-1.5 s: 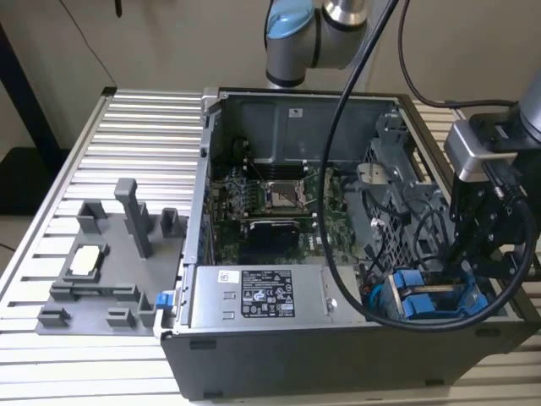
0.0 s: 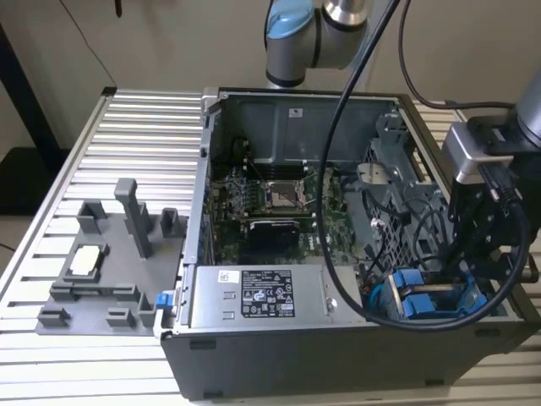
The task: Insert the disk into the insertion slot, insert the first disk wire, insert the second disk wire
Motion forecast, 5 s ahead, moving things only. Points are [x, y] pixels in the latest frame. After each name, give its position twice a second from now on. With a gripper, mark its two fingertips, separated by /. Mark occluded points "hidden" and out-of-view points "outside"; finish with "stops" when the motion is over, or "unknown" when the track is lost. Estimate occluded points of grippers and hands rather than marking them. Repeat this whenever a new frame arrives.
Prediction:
gripper: [444, 260]/[446, 266] [443, 261]/[446, 267] [441, 258]/[447, 272] [442, 254]/[448, 268] [446, 248]/[452, 262] [451, 240]/[457, 255] [456, 233]/[462, 248] [456, 233]/[463, 247] [454, 228]/[460, 243] [450, 222]/[456, 236] [446, 215]/[452, 228]

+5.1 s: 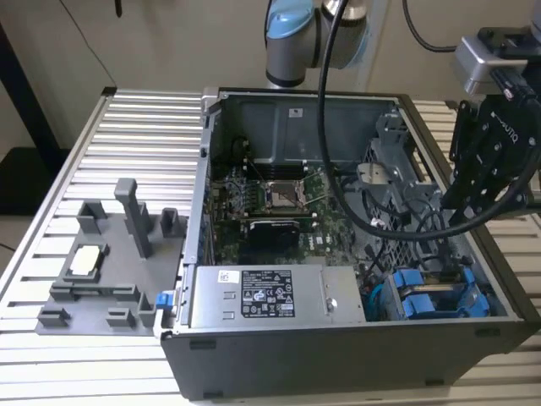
gripper: [446, 214]/[451, 227] [443, 211]/[448, 224] [438, 211]/[443, 224] [430, 211]/[435, 224] [421, 211]/[426, 225] [410, 210]/[414, 223] [400, 208]/[404, 221] [396, 209]/[400, 221] [392, 208]/[397, 220] [396, 211]/[401, 223] [398, 214]/[403, 226]

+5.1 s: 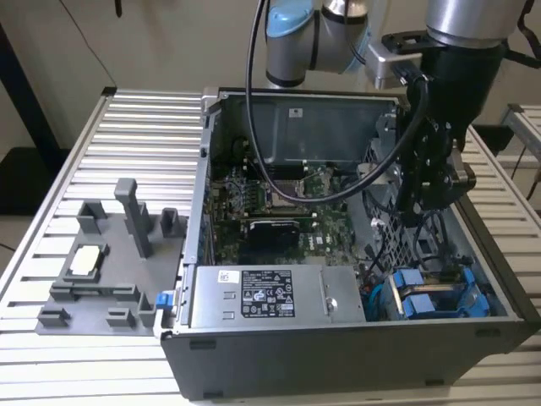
black disk wire with connector: [386, 210] [386, 210] [386, 210] [386, 210] [386, 210] [386, 210] [387, 210] [390, 210] [390, 210] [394, 213] [399, 216]
gripper: [398, 215]/[404, 226] [396, 217]/[402, 229] [398, 218]/[404, 229] [399, 218]/[405, 229] [396, 219]/[402, 230] [395, 219]/[401, 230] [397, 221]/[401, 229] [399, 223]/[402, 228] [400, 224]/[402, 227] [404, 228]/[406, 231] [410, 234]/[412, 237]

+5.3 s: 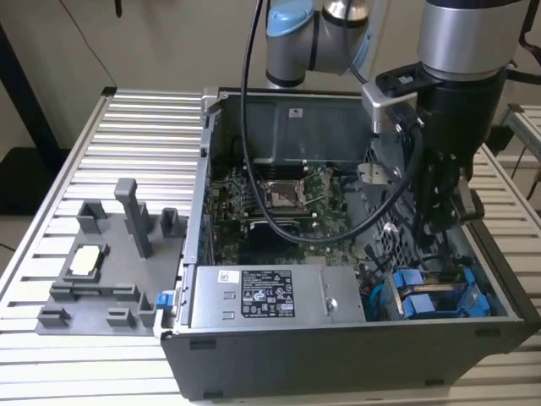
black disk wire with connector: [402, 218] [407, 222] [410, 226] [413, 229] [413, 230] [413, 232] stops
gripper: [414, 237]/[416, 240] [420, 243]/[421, 247] [426, 249]/[428, 253] [429, 253]/[431, 257] [426, 247]/[428, 251] [426, 248]/[428, 251] [425, 250]/[427, 254] [427, 248]/[429, 252] [430, 249]/[431, 252] [430, 249]/[432, 253] [433, 252]/[434, 256]

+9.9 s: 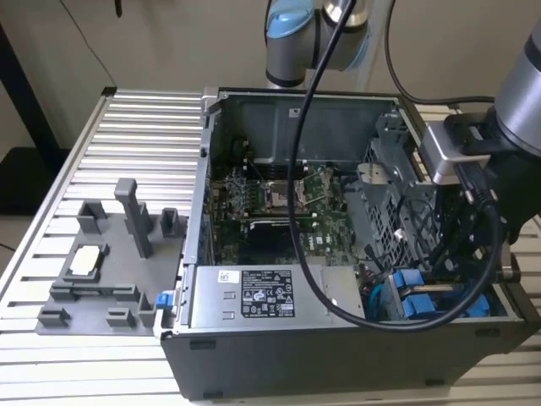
gripper: [430, 259]/[432, 263] [431, 259]/[433, 263] [431, 259]/[432, 263] [430, 260]/[432, 264] [429, 262]/[430, 266] [428, 263]/[430, 266] [430, 256]/[433, 265] [433, 250]/[437, 259] [439, 241]/[443, 250] [444, 234]/[448, 243] [445, 232]/[449, 242]

